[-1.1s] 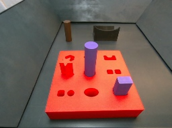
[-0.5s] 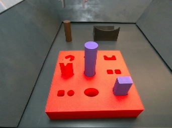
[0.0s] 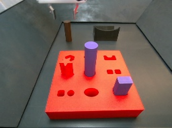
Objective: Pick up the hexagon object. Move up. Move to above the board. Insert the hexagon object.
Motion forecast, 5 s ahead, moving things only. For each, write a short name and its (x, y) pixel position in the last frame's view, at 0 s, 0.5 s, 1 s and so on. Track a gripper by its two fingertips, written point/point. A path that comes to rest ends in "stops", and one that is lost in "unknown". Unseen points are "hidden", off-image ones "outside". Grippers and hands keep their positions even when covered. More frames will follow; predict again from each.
brown hexagonal peg: (68, 31) (66, 31) (64, 31) (63, 31) (64, 31) (64, 27) (62, 19) (60, 10) (57, 2) hidden hidden
gripper: (75, 19)/(57, 19) (74, 27)/(57, 28) (72, 29)/(55, 30) (68, 30)/(60, 31) (68, 30)/(61, 30) (68, 27)/(60, 28) (67, 17)/(59, 18) (64, 5)/(55, 6) outside outside outside

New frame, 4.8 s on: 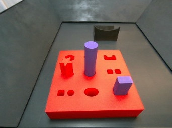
brown hexagonal peg: hidden hidden hidden hidden (63, 13) (61, 23) (65, 30) (70, 40) (69, 45) (67, 50) (66, 53)
gripper: outside outside outside outside outside (69, 21)/(55, 21) (72, 29)/(59, 29) (77, 39)/(65, 39) (77, 45)/(66, 45) (73, 48)/(62, 48) (73, 54)/(62, 54)

